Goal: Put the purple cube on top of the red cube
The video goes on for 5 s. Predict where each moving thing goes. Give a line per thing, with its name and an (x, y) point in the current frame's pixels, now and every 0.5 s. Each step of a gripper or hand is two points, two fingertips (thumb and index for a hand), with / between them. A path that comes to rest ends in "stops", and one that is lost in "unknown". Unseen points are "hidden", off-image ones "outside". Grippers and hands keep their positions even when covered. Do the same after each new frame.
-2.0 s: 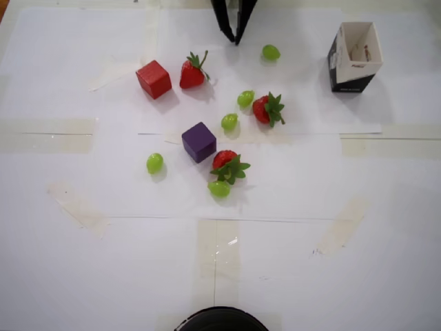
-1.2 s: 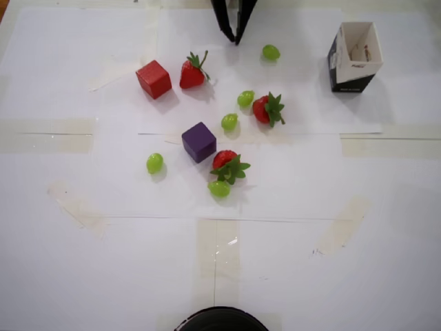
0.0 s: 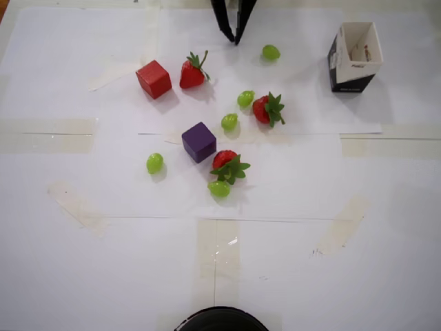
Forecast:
black robot gripper: (232, 41)/(237, 44) (218, 9)/(223, 13) outside (183, 4)/(191, 9) (197, 35)/(204, 38) (202, 87)/(217, 80) (194, 134)/(223, 112) (182, 150)/(223, 122) (179, 158)/(219, 131) (179, 159)/(217, 132) (184, 153)/(214, 132)

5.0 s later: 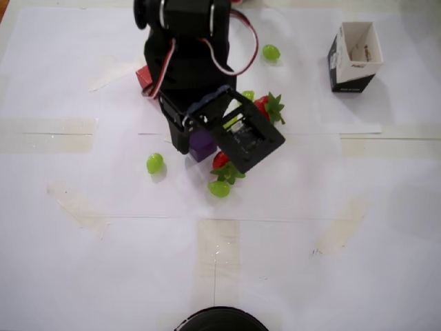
purple cube: (201, 141) (202, 141) (203, 138) (203, 119) (192, 77) (174, 42) (167, 41) (154, 53) (144, 62) stops
black robot gripper: (184, 153)/(214, 132) (187, 154)/(217, 132) (189, 149)/(217, 129) (187, 130)/(218, 111) (175, 88)/(209, 74) (156, 52)/(191, 42) (150, 50)/(183, 44) (138, 60)/(170, 56) (127, 69)/(160, 66) (116, 70)/(166, 68) (108, 70)/(172, 68)

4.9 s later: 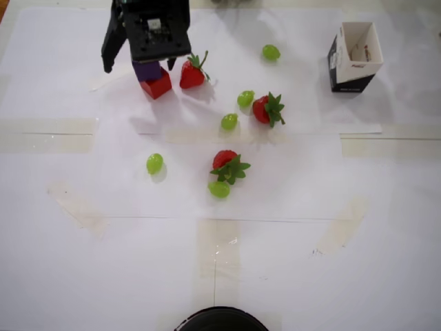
purple cube: (146, 62) (146, 62) (146, 62) (148, 62) (180, 123) (188, 139) (180, 116) (171, 95) (157, 82) (154, 79) (154, 79)
red cube: (154, 79) (154, 79) (154, 79) (154, 79) (155, 76) (159, 77) (163, 79) (174, 106) (182, 122) stops
red toy strawberry: (194, 72) (194, 72) (194, 72) (194, 72) (195, 71) (208, 71) (218, 72) (212, 72) stops
black robot gripper: (108, 72)/(170, 70) (108, 61)/(177, 60) outside outside outside outside outside outside outside outside outside
human hand on the left: outside outside outside (163, 59)/(132, 65) (163, 60)/(134, 82) (170, 67)/(138, 95) (186, 90)/(155, 113) (185, 94)/(156, 107) outside outside outside

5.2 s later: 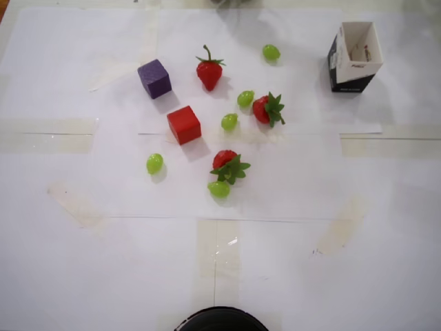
purple cube: (154, 79) (154, 79) (155, 79) (157, 79) (158, 79) (158, 79) (158, 79) (166, 77) (168, 73) (169, 56) (172, 76)
black robot gripper: outside (158, 47)/(165, 48) (149, 57)/(167, 55) (137, 70)/(170, 63) (125, 82)/(172, 71) (130, 87)/(176, 73) (137, 88)/(175, 73) (152, 83)/(180, 74) (153, 80)/(182, 72) (152, 61)/(184, 54) (154, 81)/(187, 73)

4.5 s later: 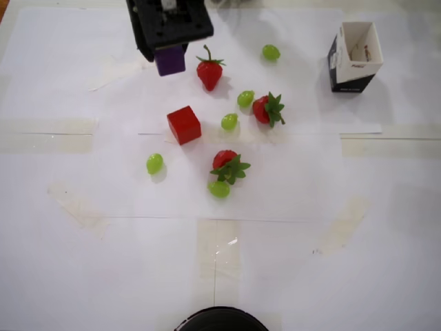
purple cube: (169, 56) (172, 76) (175, 96) (176, 108) (177, 111) (181, 113) stops
black robot gripper: (152, 61)/(184, 54) (154, 81)/(187, 73) (156, 101)/(190, 93) (158, 114)/(192, 106) (156, 117)/(194, 108) (150, 121)/(204, 108) (137, 115)/(208, 106) (144, 106)/(217, 101) outside outside outside

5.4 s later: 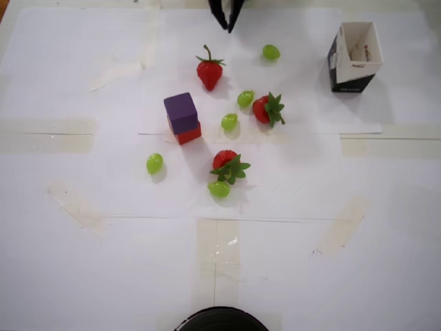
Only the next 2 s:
black robot gripper: (225, 28)/(230, 32) (225, 37)/(229, 41) (225, 46)/(229, 49) (226, 42)/(230, 46) (228, 41)/(232, 44)
human hand on the right: outside outside (440, 21)/(438, 37) (440, 29)/(438, 51) (440, 30)/(440, 51)

